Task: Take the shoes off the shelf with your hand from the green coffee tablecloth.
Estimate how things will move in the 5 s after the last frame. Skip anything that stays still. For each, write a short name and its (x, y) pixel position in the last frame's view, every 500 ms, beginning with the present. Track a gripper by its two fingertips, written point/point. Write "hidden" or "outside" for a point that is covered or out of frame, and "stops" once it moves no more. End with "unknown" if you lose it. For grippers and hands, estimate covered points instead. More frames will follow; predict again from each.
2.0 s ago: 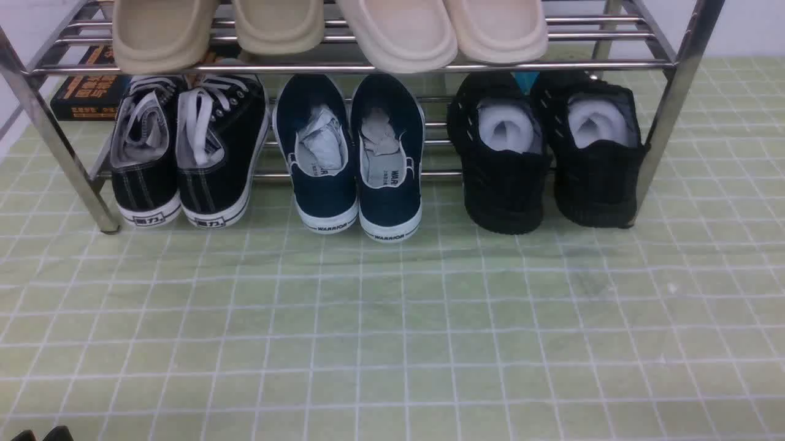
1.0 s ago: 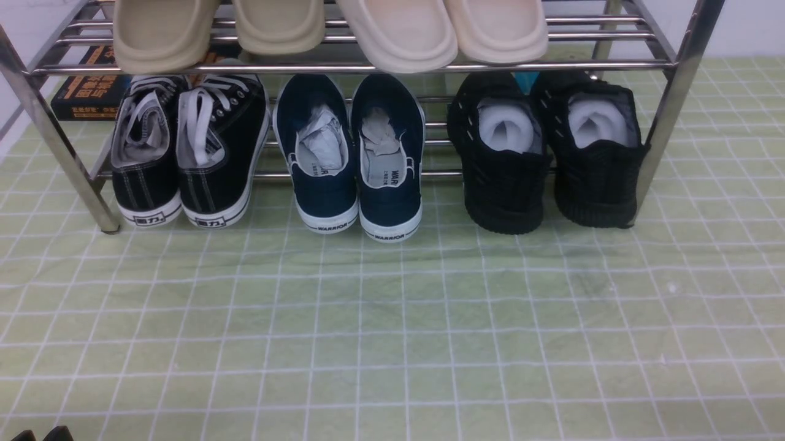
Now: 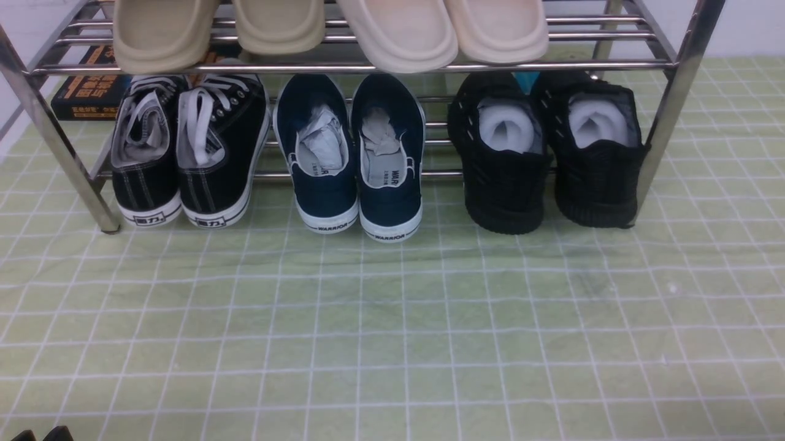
black lace-up sneaker: (591, 148) (591, 148) (591, 148) (591, 148) (591, 148) (591, 148) (619, 132) (675, 142) (704, 152) (574, 355) (476, 337)
black lace-up sneaker: (499, 152) (499, 152) (499, 152) (499, 152) (499, 152) (499, 152) (491, 168) (481, 174) stops
robot's right gripper: outside outside (692, 218)/(695, 218) (601, 147)/(619, 142) (555, 129)/(585, 123) (561, 151)/(584, 144) (617, 109)/(619, 108) (682, 116)/(684, 116) (727, 116)/(729, 116) (576, 341)/(579, 340) (441, 341)/(444, 341)

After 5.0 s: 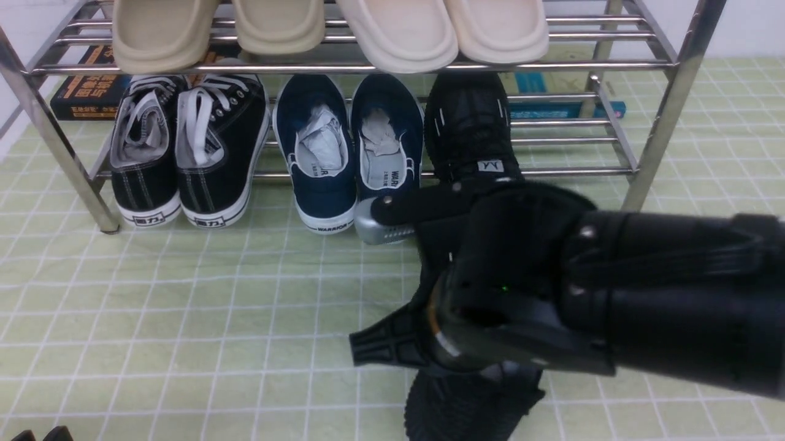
black lace-up sneaker: (476, 337) (461, 361) (454, 337) (430, 349) stops
black lace-up sneaker: (481, 174) (481, 174) (481, 174) (481, 174) (481, 174) (481, 174) (484, 176) (490, 179) (523, 194) (542, 248) (401, 331)
robot's right gripper: (441, 341)/(444, 341) (422, 382)/(426, 382) (419, 336)/(424, 335) (396, 375)/(409, 373) (373, 320)/(422, 301) (504, 185)/(508, 184) (456, 210)/(497, 196) (452, 228)/(478, 218) (521, 223)/(522, 222) (527, 225)/(530, 224) (374, 362)/(378, 361)

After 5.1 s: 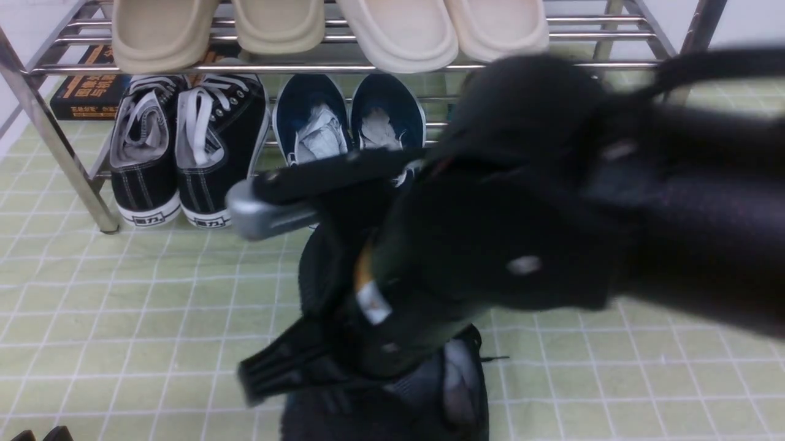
black lace-up sneaker: (365, 349) (331, 357) (325, 359) (323, 357) (320, 354) (316, 352) (304, 352) (311, 352) (313, 349) (305, 350) (319, 352)
robot's right gripper: (338, 371)/(341, 369) (289, 384)/(292, 382) (299, 382)/(303, 379) (308, 392)/(319, 384) (321, 407)/(355, 384) (289, 370)/(342, 336) (296, 378)/(332, 333) (320, 356)/(328, 344) (332, 359)/(338, 350) (321, 366)/(326, 358) (337, 348)/(343, 340)

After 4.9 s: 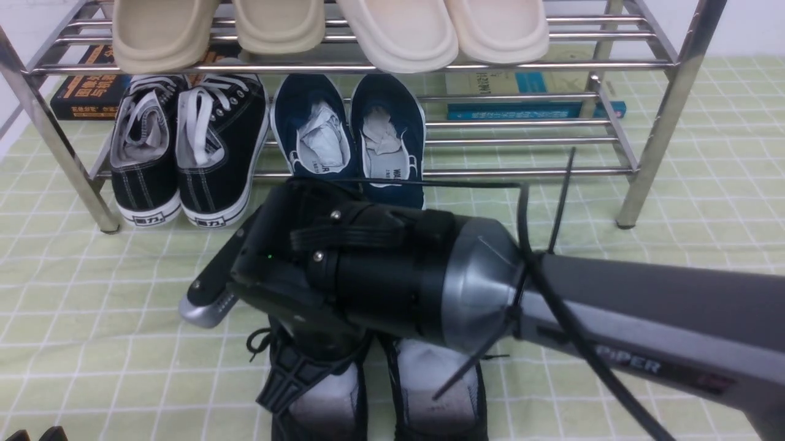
robot's right gripper: (339, 349)/(344, 342) (313, 363)/(345, 327) (351, 119)/(354, 117) outside (668, 323)/(669, 322) (661, 329)/(661, 327) (660, 330)/(662, 326) (681, 389)/(683, 384) outside outside outside

